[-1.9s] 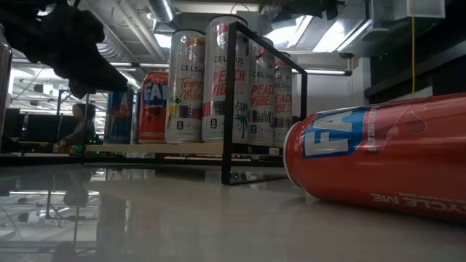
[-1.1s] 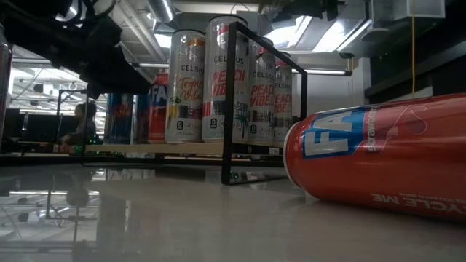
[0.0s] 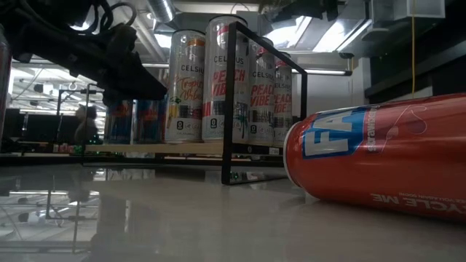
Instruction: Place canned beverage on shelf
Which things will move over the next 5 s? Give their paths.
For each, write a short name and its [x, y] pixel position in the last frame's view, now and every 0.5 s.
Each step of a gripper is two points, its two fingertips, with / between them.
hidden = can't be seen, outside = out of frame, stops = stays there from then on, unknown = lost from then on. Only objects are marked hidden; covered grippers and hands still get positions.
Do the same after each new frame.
red Fanta can: [384, 156] [384, 156] [384, 156] [384, 156] [384, 156] [384, 156] [384, 156] [384, 156] [384, 156] [383, 156] [372, 156]
robot's left gripper: [164, 97]/[167, 92] [166, 98]/[168, 94] [163, 98]/[165, 94] [163, 97]/[165, 93] [159, 79]/[159, 73] [158, 73]/[156, 67] stops
robot's right gripper: outside/[282, 10] outside/[282, 10] outside/[282, 10] outside/[277, 4] outside outside outside outside/[360, 50] [359, 43]/[369, 94] [336, 42]/[354, 103] [333, 103]/[354, 135]

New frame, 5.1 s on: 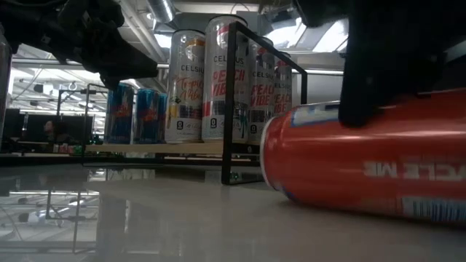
red Fanta can: [370, 156] [373, 156] [370, 131] hidden hidden [280, 1] [205, 12] [130, 22] hidden [141, 4] [158, 22]
robot's right gripper: [336, 114]/[356, 142] [378, 208]/[385, 201] [345, 119]/[358, 142] outside/[353, 3] outside outside outside/[162, 11] outside outside outside outside/[121, 3]

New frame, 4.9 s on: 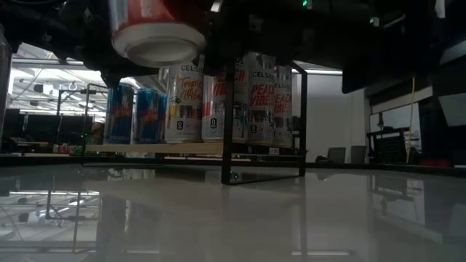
red Fanta can: [159, 22] [157, 20] [150, 8] [119, 9] [81, 39] [67, 86] [70, 100] [71, 110] [82, 115] stops
robot's right gripper: outside outside outside outside outside/[46, 17] outside/[41, 87] outside/[37, 97] outside/[35, 98] outside/[42, 101] outside/[43, 32] outside

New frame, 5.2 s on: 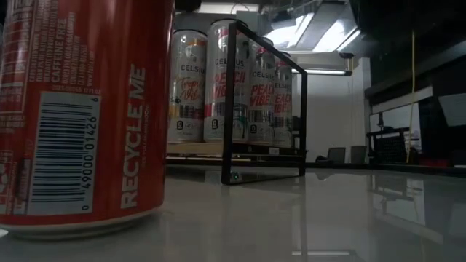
red Fanta can: [84, 116] [84, 116] [84, 116] [84, 116] [84, 116] [84, 116] [84, 116] [87, 116] [98, 112] [108, 108] [114, 106]
robot's left gripper: [158, 72]/[157, 66] [158, 72]/[157, 67] [158, 72]/[157, 66] [158, 71]/[157, 65] outside outside outside outside outside outside outside
robot's right gripper: outside outside outside outside outside outside outside outside/[100, 8] outside/[97, 9] outside/[119, 32] [95, 3]/[142, 43]

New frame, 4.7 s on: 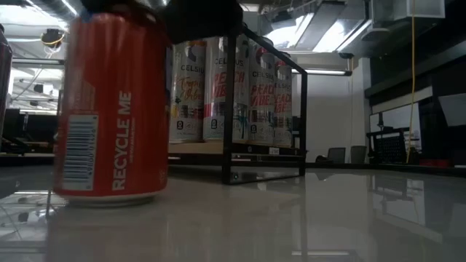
robot's right gripper: outside/[132, 38] [100, 6]/[147, 42] outside/[141, 42] outside/[137, 39] outside/[137, 38] outside/[137, 38] outside/[137, 37] outside/[137, 37] outside/[140, 0] outside outside

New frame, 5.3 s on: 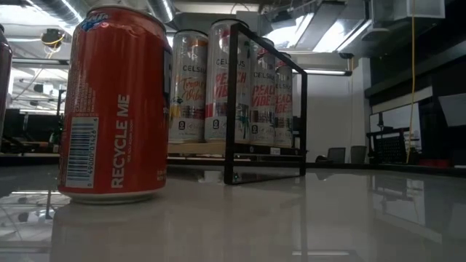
robot's left gripper: outside [166, 5]/outside [158, 47]/outside [153, 51]/outside [149, 60]/[137, 1] [146, 64]/[132, 5] [146, 64]/[132, 4] [142, 71]/[125, 16] [141, 66]/[126, 24] [153, 55]/[113, 3] [166, 39]/outside

